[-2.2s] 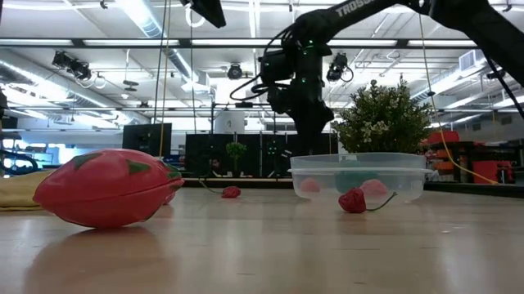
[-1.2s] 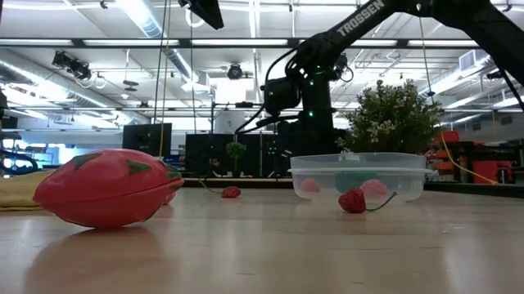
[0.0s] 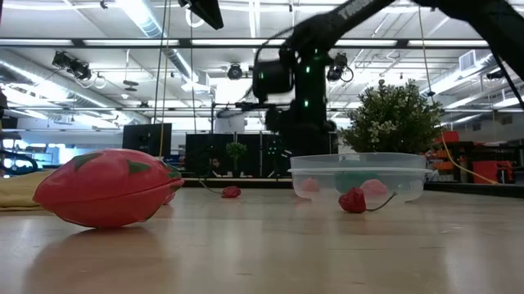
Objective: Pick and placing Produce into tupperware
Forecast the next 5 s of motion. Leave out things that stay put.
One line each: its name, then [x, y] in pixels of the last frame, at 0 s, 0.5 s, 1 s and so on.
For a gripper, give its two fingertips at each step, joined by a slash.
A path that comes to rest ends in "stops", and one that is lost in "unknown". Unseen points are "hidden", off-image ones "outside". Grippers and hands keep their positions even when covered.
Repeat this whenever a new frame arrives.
red toy tomato: [303, 179] [328, 149] [367, 155] [386, 171] [400, 185] stops
green toy avocado: [355, 180] [355, 180] [351, 179] [346, 178] stops
robot's left gripper: [218, 28]/[222, 27] [216, 29]/[220, 28] [216, 29]/[220, 28] [216, 29]/[220, 28] [212, 31]/[216, 30] [180, 79]/[182, 79] [137, 156]/[140, 160] [138, 175]/[144, 179] [136, 176]/[141, 179] [131, 187]/[136, 191] [195, 152]/[195, 153]
robot's right gripper: [313, 174]/[314, 174] [337, 114]/[338, 114] [402, 154]/[402, 154] [408, 162]/[408, 161] [396, 163]/[394, 159] [356, 151]/[357, 145] [353, 150]/[353, 143] [350, 149]/[351, 143] [353, 149]/[354, 143] [357, 147]/[357, 141] [368, 95]/[370, 95]

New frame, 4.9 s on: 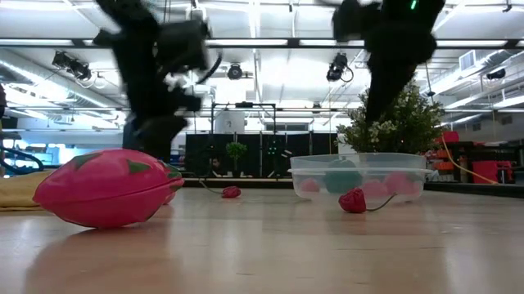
small red berry: hidden [287, 58] [314, 122] [317, 152] [320, 183] [320, 189] stops
red cherry with stem: [231, 192] [231, 192] [231, 192] [231, 192] [231, 192] [231, 192] [231, 192] [243, 178] [305, 109] [325, 136] [322, 163]
robot's left gripper: [167, 174]/[167, 174] [288, 56]/[288, 55] [314, 117]/[315, 117] [313, 148]/[318, 147] [289, 138]/[296, 137] [217, 177]/[222, 179] [223, 184]/[230, 187] [230, 193]/[236, 196] [308, 109]/[309, 109] [321, 142]/[322, 142] [327, 150]/[336, 149]
robot's right gripper: [370, 120]/[370, 119] [393, 20]/[392, 27] [395, 13]/[394, 19] stops

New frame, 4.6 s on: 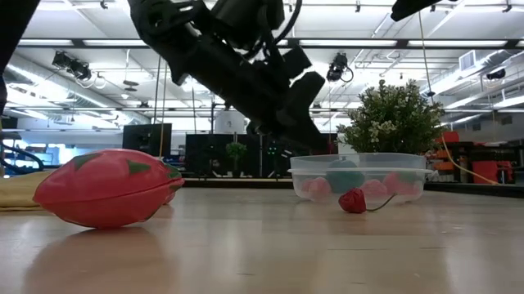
red cherry with stem: [327, 146] [321, 167] [315, 189] [314, 188] stops
red cherry with stem: [353, 201] [353, 201] [353, 201] [353, 201] [353, 201] [355, 202] [358, 202] [346, 173] [356, 119] [370, 145] [372, 167]
robot's left gripper: [326, 148]/[327, 148] [327, 149]/[337, 148] [325, 92]/[334, 87] [309, 34]/[317, 30] [294, 20]/[300, 17] [285, 24]/[289, 22] [281, 33]/[285, 32] stops
robot's right gripper: [395, 13]/[394, 19] [394, 18]/[393, 23] [419, 41]/[403, 54] [378, 92]/[360, 103] [355, 167]/[339, 171] [366, 192]/[343, 193] [355, 200]/[341, 199] [343, 179]/[343, 179] [343, 105]/[342, 105] [368, 149]/[368, 147] [363, 146]/[362, 142]

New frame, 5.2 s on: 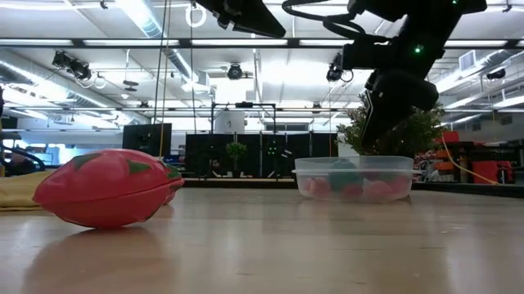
red toy strawberry: hidden hidden hidden hidden hidden [514, 206] [477, 191] [416, 165] [355, 140] [349, 153] [353, 167]
robot's right gripper: [363, 146]/[362, 142] [419, 137]/[411, 142] outside outside outside outside outside [456, 147]/[455, 147] [374, 131]/[374, 131] [367, 146]/[367, 146] [369, 149]/[370, 148]

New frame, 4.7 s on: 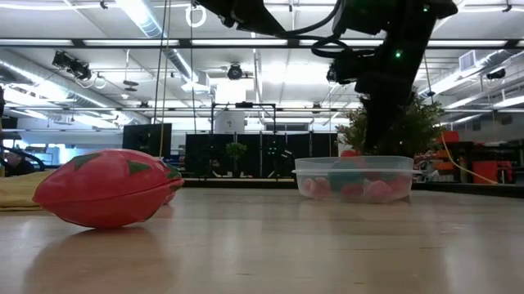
red toy strawberry: [351, 162] [353, 170] [356, 179] [357, 185] stops
red toy strawberry: [163, 194] [163, 194] [163, 194] [164, 194] [169, 194] [208, 176] [251, 168] [283, 175] [316, 182] [329, 185] [329, 185]
robot's left gripper: [284, 33]/[284, 33] [280, 38]/[280, 39] [224, 85]/[224, 84] [175, 164]/[177, 165] [160, 195]/[160, 198] [186, 194]/[186, 195] [304, 103]/[305, 103] [325, 150]/[328, 149] [322, 156]/[331, 155] [275, 97]/[280, 92] [185, 67]/[180, 37]
robot's right gripper: [368, 148]/[368, 148] [370, 148]/[371, 148] [326, 113]/[326, 113] [324, 116]/[323, 115] [320, 120]/[319, 120] [316, 104]/[315, 103] outside [373, 10]/[370, 13] [371, 15]/[369, 18] [375, 22]/[373, 25] [378, 26]/[376, 30]

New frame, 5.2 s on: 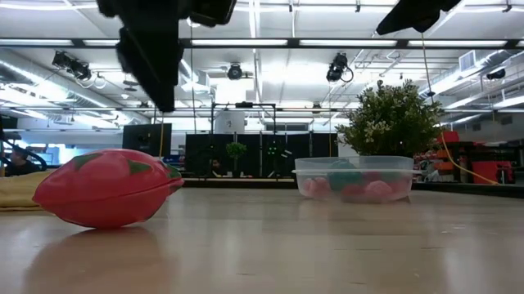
pink toy dragon fruit: [108, 188] [115, 189] [121, 190] [146, 188] [224, 186] [300, 188] [317, 188] [329, 188] [342, 188] [363, 189] [388, 189]
robot's left gripper: [167, 108]/[169, 84] [133, 166]/[135, 142] [137, 186]/[139, 161] [169, 187]/[170, 169] [231, 158]/[239, 144] [262, 125]/[267, 110] [275, 120]/[265, 104] [321, 142]/[298, 153] [322, 158]/[296, 168] [352, 159]/[333, 175] [357, 155]/[337, 171]

